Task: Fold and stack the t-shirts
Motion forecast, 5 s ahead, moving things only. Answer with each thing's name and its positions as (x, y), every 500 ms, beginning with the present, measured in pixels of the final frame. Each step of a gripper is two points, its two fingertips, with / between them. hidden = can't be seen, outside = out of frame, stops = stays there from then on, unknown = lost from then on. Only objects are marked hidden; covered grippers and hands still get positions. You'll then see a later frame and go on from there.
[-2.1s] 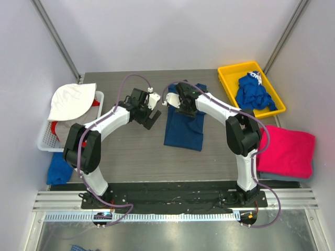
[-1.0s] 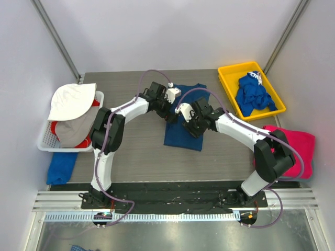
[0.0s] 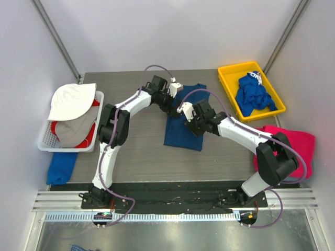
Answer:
robot's left gripper: (172, 110)/(180, 117) (174, 110)/(181, 116) (177, 114)/(181, 118) (177, 116)/(178, 117) (176, 116)/(176, 117) (174, 114)/(174, 114) (174, 114)/(174, 114) (174, 114)/(174, 114) stops
robot's right gripper: (193, 133)/(196, 128) (193, 134)/(197, 129) (194, 135)/(197, 131) (194, 135)/(197, 132) (194, 137)/(197, 133) (193, 137)/(197, 132) (192, 133)/(196, 127) (189, 127)/(193, 121) (190, 126)/(192, 123) (194, 123)/(194, 123) (202, 117)/(202, 117)

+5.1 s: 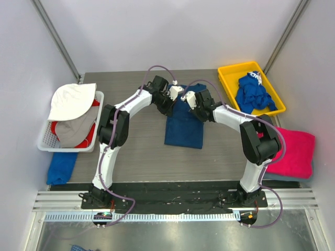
robot's left gripper: (172, 115)/(172, 115) (169, 113)/(172, 116) (162, 112)/(171, 120) (165, 124)/(174, 134) (164, 134)/(172, 143) (166, 135)/(174, 143) (166, 135)/(174, 142) (166, 135)/(174, 142) (169, 140)/(171, 142) (171, 143)/(171, 143) (171, 140)/(171, 140)
robot's right gripper: (202, 116)/(202, 116) (201, 118)/(205, 113) (203, 119)/(209, 113) (200, 144)/(205, 135) (201, 150)/(205, 142) (200, 150)/(203, 143) (199, 149)/(203, 141) (198, 148)/(202, 141) (197, 144)/(197, 144) (200, 146)/(200, 146) (201, 139)/(201, 139)

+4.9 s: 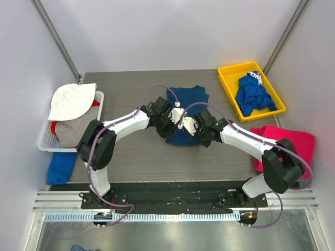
dark blue t-shirt: (186, 116) (183, 121) (182, 122) (183, 116) (183, 115) (183, 113) (183, 110) (184, 108) stops
robot's left gripper: (172, 139)/(172, 139) (168, 148)/(168, 148) (167, 144)/(167, 144) (168, 118)/(169, 119) (171, 110)/(171, 110) (173, 102)/(173, 102) (174, 95)/(174, 95) (177, 91)/(177, 91) (177, 92)/(177, 92) (173, 89)/(176, 91) (167, 84)/(177, 91)
robot's right gripper: (202, 142)/(202, 142) (199, 142)/(199, 142) (199, 142)/(199, 142) (201, 131)/(201, 131) (204, 119)/(204, 119) (202, 114)/(202, 114) (204, 107)/(204, 107) (205, 103)/(205, 103) (205, 102)/(205, 102) (204, 99)/(204, 99) (203, 93)/(206, 89)

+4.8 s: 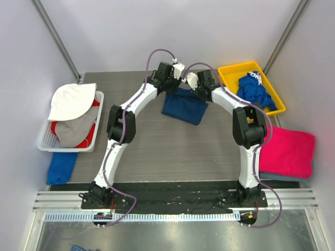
robot's left gripper: (170, 86)/(176, 90) (164, 83)/(177, 91) (163, 75)/(177, 84) (165, 79)/(178, 88) (165, 83)/(178, 92) (166, 79)/(179, 87) (162, 70)/(176, 78) (158, 76)/(172, 86) (166, 88)/(178, 99) (168, 87)/(179, 98) (167, 91)/(178, 102)
robot's right gripper: (204, 97)/(206, 94) (204, 91)/(207, 87) (204, 97)/(207, 93) (203, 95)/(206, 92) (203, 99)/(207, 96) (204, 99)/(207, 95) (209, 96)/(213, 92) (208, 99)/(218, 94) (203, 112)/(212, 113) (199, 106)/(206, 109) (197, 104)/(204, 108)

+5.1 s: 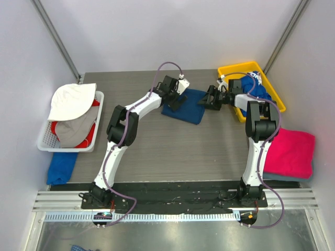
dark blue t-shirt: (184, 106) (183, 106) (183, 106) (184, 109) (198, 111) (226, 119) (249, 133) (265, 145) (275, 150) (287, 154) (291, 154)
robot's left gripper: (166, 95)/(177, 106) (165, 95)/(176, 107) (166, 96)/(176, 107) (166, 96)/(177, 107) (165, 85)/(176, 97) (159, 87)/(171, 100) (158, 89)/(170, 102) (160, 90)/(172, 103) (160, 93)/(172, 106) (162, 93)/(173, 107) (164, 94)/(175, 108)
robot's right gripper: (197, 104)/(204, 108) (194, 104)/(200, 108) (188, 106)/(193, 109) (192, 111)/(193, 111) (207, 112)/(207, 112) (232, 116)/(233, 116) (255, 134)/(256, 133) (275, 144)/(276, 144) (295, 156)/(296, 156) (307, 159)/(308, 159) (308, 158)/(312, 158)

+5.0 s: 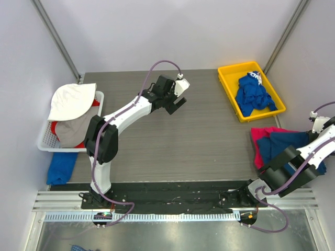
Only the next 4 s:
robot's left gripper: (163, 94)/(175, 107) (165, 95)/(176, 109) (165, 95)/(176, 109) (163, 98)/(174, 112) (159, 97)/(171, 111) (142, 88)/(159, 98) (117, 90)/(137, 95) (107, 90)/(128, 90) (106, 92)/(128, 92)
robot's right gripper: (309, 158)/(311, 158) (305, 156)/(319, 157) (310, 146)/(328, 147) (289, 152)/(304, 153) (289, 147)/(305, 147) (271, 122)/(293, 119) (237, 100)/(257, 98) (222, 98)/(241, 95) (222, 95)/(241, 92)

